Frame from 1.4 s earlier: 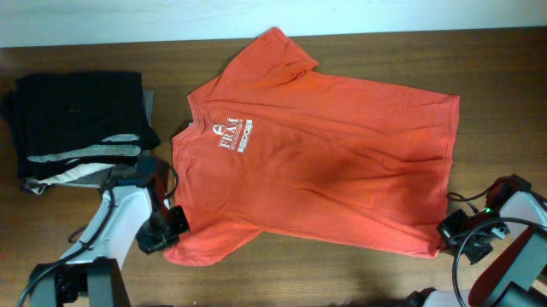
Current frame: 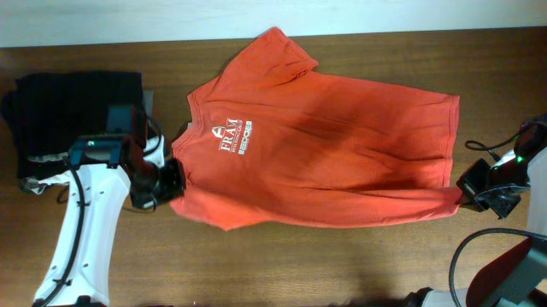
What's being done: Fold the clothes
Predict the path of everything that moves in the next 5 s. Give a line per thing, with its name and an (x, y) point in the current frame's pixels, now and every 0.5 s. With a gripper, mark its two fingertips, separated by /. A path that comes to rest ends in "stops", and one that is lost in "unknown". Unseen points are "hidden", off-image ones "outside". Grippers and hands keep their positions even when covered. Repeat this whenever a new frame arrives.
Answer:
orange-red T-shirt: (312, 146) (315, 140) (318, 133) (320, 127) stops
robot's left gripper: (181, 193)/(181, 193) (203, 128)/(203, 128) (215, 115)/(215, 115) (215, 110)/(215, 110) (212, 105)/(212, 105) (212, 103)/(221, 101) (203, 94)/(224, 93) (208, 137)/(208, 137) (215, 153)/(215, 153) (213, 157)/(217, 157) (215, 162)/(215, 162)
robot's right gripper: (457, 203)/(458, 203) (459, 194)/(459, 194) (460, 187)/(460, 187) (458, 178)/(458, 179) (456, 174)/(456, 175) (454, 162)/(461, 170) (451, 123)/(464, 140) (436, 155)/(436, 155) (425, 193)/(425, 193) (424, 198)/(424, 198) (429, 202)/(429, 202)

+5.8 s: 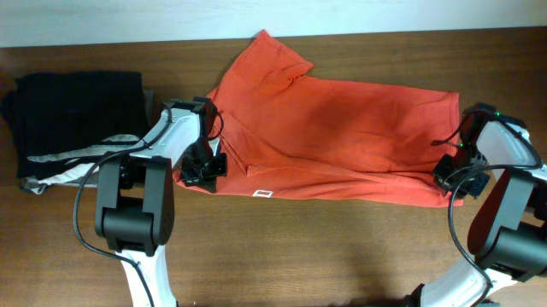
robot's left gripper: (215, 192)/(215, 192) (217, 190)/(217, 190) (219, 188)/(219, 188) (217, 191)/(217, 191) (212, 161)/(213, 161) (214, 158)/(214, 158) (213, 180)/(213, 180) (211, 185)/(211, 185) (213, 139)/(213, 139) (219, 159)/(219, 159) (215, 171)/(215, 171)
robot's right gripper: (445, 196)/(449, 198) (448, 193)/(448, 194) (453, 202)/(453, 202) (457, 201)/(457, 201) (445, 191)/(445, 192) (438, 199)/(438, 199) (450, 201)/(450, 201) (467, 193)/(467, 194) (461, 153)/(472, 161) (424, 144)/(437, 149) (366, 147)/(379, 146)

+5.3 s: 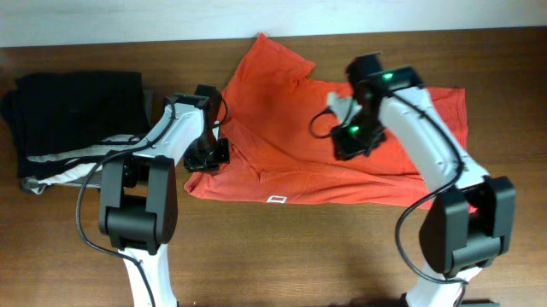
robot's left gripper: (214, 173)/(214, 173) (166, 118)/(173, 116) (135, 125)/(178, 109) stops
robot's right gripper: (331, 158)/(344, 153) (291, 162)/(307, 149) (260, 172)/(272, 157) (258, 180)/(270, 163) (251, 182)/(263, 166) (251, 181)/(263, 166) (257, 181)/(264, 172) (259, 181)/(264, 175) (260, 172)/(260, 172) (263, 165)/(263, 165) (284, 137)/(284, 136)

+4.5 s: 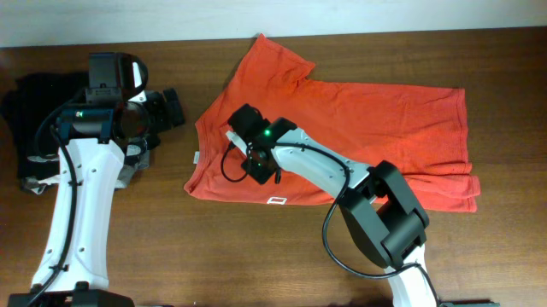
robot's right gripper: (263, 165)/(263, 165) (284, 137)/(284, 136) (284, 118)/(284, 118) (280, 123)/(294, 114) (271, 114)/(272, 114) (251, 139)/(252, 138) (242, 149)/(242, 149) (238, 135)/(238, 135) (255, 120)/(255, 119) (255, 115)/(267, 107) (249, 128)/(262, 120)

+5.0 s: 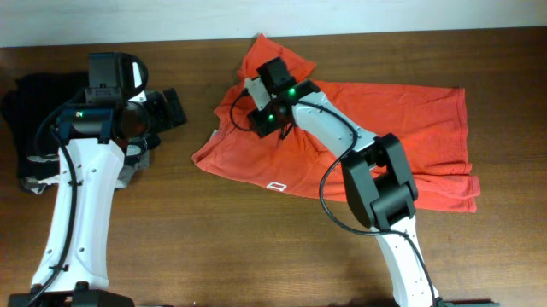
orange-red T-shirt: (335, 135) (324, 139) (313, 143) (309, 145) stops
robot's right gripper: (249, 128)/(262, 120) (226, 156)/(238, 147) (202, 191)/(215, 178) (244, 138)/(260, 128) (274, 132)/(290, 123) (271, 136)/(286, 127) (273, 136)/(281, 132) (278, 134)/(278, 134) (282, 135)/(282, 135) (283, 131)/(292, 126) (334, 127)/(355, 122)

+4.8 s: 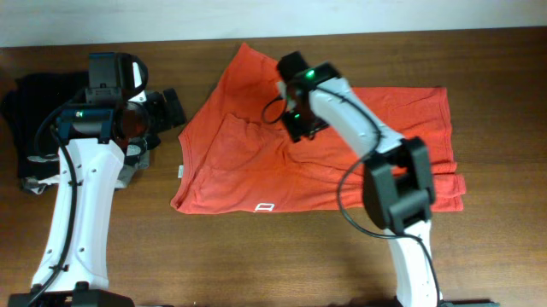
robot's right gripper: (297, 135)/(315, 127) (381, 133)/(408, 137) (369, 121)/(411, 135) (387, 123)/(420, 139) (434, 146)/(460, 167) (423, 178)/(438, 194) (420, 184)/(432, 203) (425, 183)/(433, 196) (430, 188)/(430, 188) (436, 166)/(436, 166) (423, 147)/(430, 154)

